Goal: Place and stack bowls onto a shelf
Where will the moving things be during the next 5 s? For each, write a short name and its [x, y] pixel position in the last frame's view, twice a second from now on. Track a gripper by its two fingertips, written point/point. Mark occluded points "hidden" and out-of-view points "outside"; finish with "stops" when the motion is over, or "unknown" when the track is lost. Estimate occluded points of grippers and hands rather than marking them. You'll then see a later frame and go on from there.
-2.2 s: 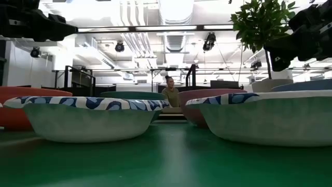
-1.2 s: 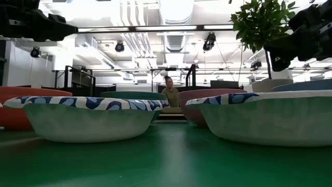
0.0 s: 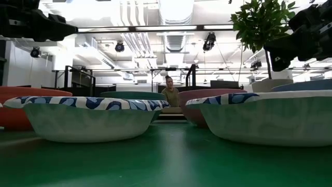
robot's left gripper: [76, 30]/[74, 30] [76, 30]/[74, 30] [76, 30]/[74, 30] [76, 30]/[74, 30] [76, 30]/[74, 30] [77, 29]/[75, 29] outside outside stops
robot's right gripper: [265, 58]/[265, 59] [265, 58]/[265, 59] [265, 58]/[265, 58] [265, 58]/[265, 58] [260, 26]/[260, 27] [246, 22]/[246, 22] [216, 14]/[216, 14] [181, 15]/[181, 15] [148, 44]/[148, 44] [140, 61]/[140, 61] [128, 75]/[128, 75]

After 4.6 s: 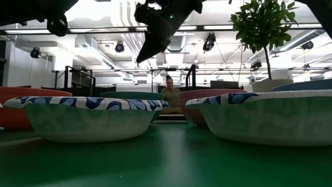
teal bowl: [133, 108] [133, 108] [133, 108] [132, 105] [126, 94] [120, 84] [120, 75] [118, 82] [124, 92] [123, 95] [115, 96]
robot's right gripper: [138, 63]/[138, 63] [125, 78]/[126, 78] [133, 93]/[135, 91] [137, 103]/[139, 102] [138, 103]/[138, 103] [132, 76]/[132, 76] [135, 71]/[135, 72] [134, 83]/[134, 83] [139, 88]/[140, 88] [141, 82]/[147, 83] [143, 94]/[144, 94]

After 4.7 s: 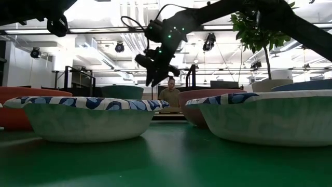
teal bowl: [122, 96] [110, 96] [103, 96] stops
blue-patterned paper bowl: [88, 117] [88, 117] [88, 117] [88, 117] [88, 117] [88, 117] [88, 117] [88, 117] [88, 117] [93, 112] [124, 83]
robot's left gripper: outside outside outside outside [115, 3]/outside [107, 28]/[107, 24] [90, 16]/[89, 12] [108, 49]/[109, 46] [112, 94]/[112, 93] [109, 111]/[108, 110] [113, 102]/[113, 102]
robot's right gripper: [148, 85]/[152, 86] [133, 95]/[133, 95] [144, 79]/[144, 79] [149, 53]/[149, 53] [188, 33]/[188, 33] [205, 25]/[205, 25] [206, 26]/[206, 26] [212, 19]/[212, 19] [221, 14]/[221, 14] stops

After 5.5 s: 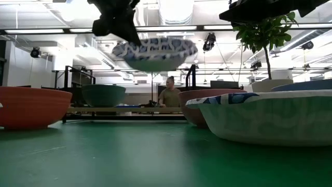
blue-patterned paper bowl: [155, 54] [154, 72] [155, 78] [156, 77] [157, 76] [151, 87] [151, 95] [151, 100] stops
robot's left gripper: [138, 44]/[138, 44] [139, 60]/[139, 60] [141, 66]/[141, 66] [141, 65]/[142, 65] [141, 64]/[142, 64] [140, 64]/[143, 64] [142, 64]/[145, 63] [151, 55]/[154, 54] [158, 50]/[161, 47] [129, 66]/[132, 59] [21, 49]/[20, 38]
robot's right gripper: [220, 16]/[220, 16] [220, 16]/[220, 16] [220, 17]/[220, 17] [220, 18]/[220, 18] [220, 18]/[220, 18] [220, 18]/[220, 18] [221, 18]/[220, 18] [221, 18]/[221, 18] [221, 18]/[221, 18] [215, 23]/[215, 23] [210, 10]/[210, 10]

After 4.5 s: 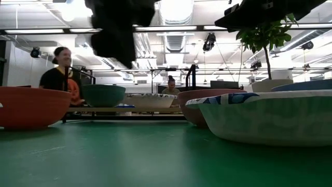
blue-patterned paper bowl: [1, 105] [1, 105] [1, 105] [1, 105] [1, 105] [1, 105] [6, 104] [42, 47] [121, 43] [143, 56] [149, 70]
robot's left gripper: [129, 66]/[132, 59] [21, 49]/[20, 38] outside outside outside outside outside [17, 12]/[17, 12] [125, 37]/[125, 37] [150, 62]/[150, 62] [152, 71]/[152, 71]
robot's right gripper: [215, 23]/[215, 23] [210, 10]/[210, 10] [209, 7]/[209, 7] [210, 9]/[210, 9] [210, 11]/[210, 11] [212, 18]/[212, 18] [217, 28]/[217, 28] [217, 28]/[217, 28] [218, 29]/[218, 29] [221, 36]/[221, 36] [221, 36]/[221, 36]

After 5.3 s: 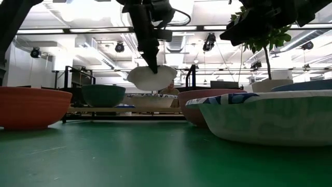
blue-patterned paper bowl: [152, 78] [153, 84] [154, 90] [154, 95] [153, 98] stops
pink bowl: [213, 108] [213, 108] [213, 108] [213, 108] [213, 108] [213, 107] [210, 106] [182, 85] [156, 67] [133, 68] [109, 68]
robot's left gripper: [155, 71]/[155, 71] [154, 71]/[154, 71] [165, 72]/[165, 72] [159, 86]/[159, 86] [166, 78]/[166, 77] [189, 60]/[189, 58] [191, 104]/[188, 105] [185, 105]/[185, 105] [137, 52]/[137, 52] [105, 40]/[105, 40] [107, 63]/[107, 63]

